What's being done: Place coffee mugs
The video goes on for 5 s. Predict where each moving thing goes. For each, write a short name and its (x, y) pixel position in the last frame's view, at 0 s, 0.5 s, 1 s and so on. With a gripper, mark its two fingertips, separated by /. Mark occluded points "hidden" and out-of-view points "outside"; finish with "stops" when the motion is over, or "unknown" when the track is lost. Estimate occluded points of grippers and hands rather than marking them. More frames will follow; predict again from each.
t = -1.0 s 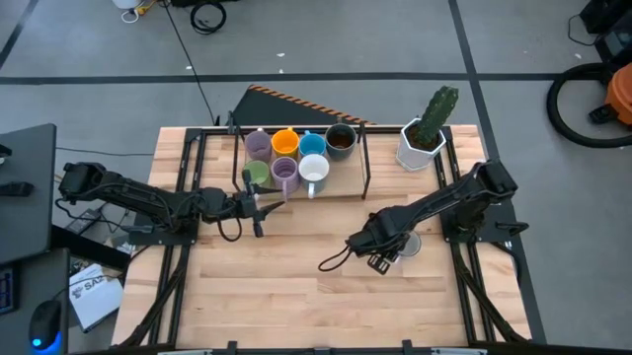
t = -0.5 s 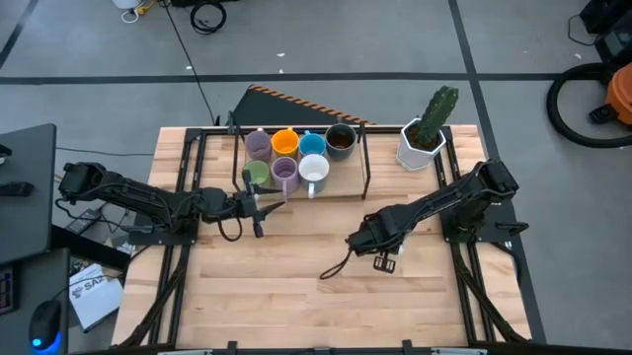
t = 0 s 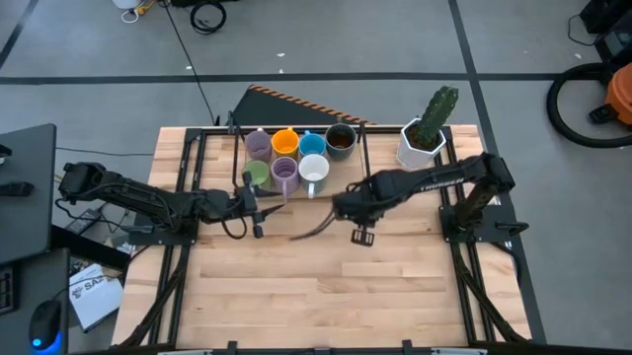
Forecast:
robot's left gripper: (282, 194)/(285, 205) (282, 195)/(284, 205) (282, 195)/(284, 205) (282, 195)/(284, 205) (282, 195)/(284, 206) (282, 195)/(284, 205) (282, 195)/(284, 205) (282, 200)/(284, 211) (282, 200)/(284, 211) (282, 200)/(284, 210) (260, 198)/(261, 209)
robot's right gripper: (361, 220)/(362, 218) (350, 203)/(350, 201) (348, 204)/(348, 201) (349, 185)/(349, 183) (346, 183)/(347, 180) (345, 181)/(346, 171) (346, 182)/(350, 170) (353, 187)/(358, 176) (355, 193)/(359, 182) (354, 191)/(358, 180) (347, 192)/(350, 180)

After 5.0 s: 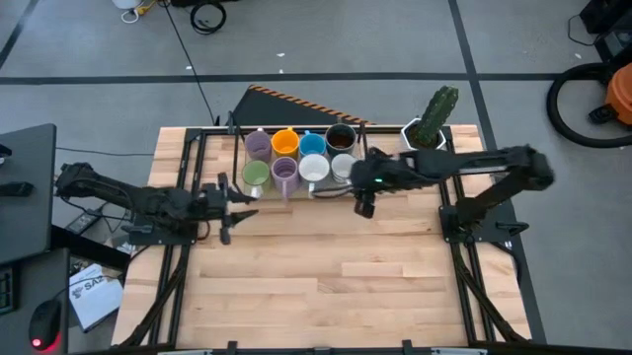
black computer mouse: (44, 324) (44, 324) (44, 324) (44, 324) (44, 324) (44, 324) (45, 321) (46, 315) stops
robot's left gripper: (260, 198)/(261, 209) (251, 203)/(251, 213) (249, 195)/(250, 205) stops
robot's right gripper: (347, 192)/(350, 180) (369, 195)/(371, 183) (388, 189)/(390, 178) (393, 189)/(395, 179) stops

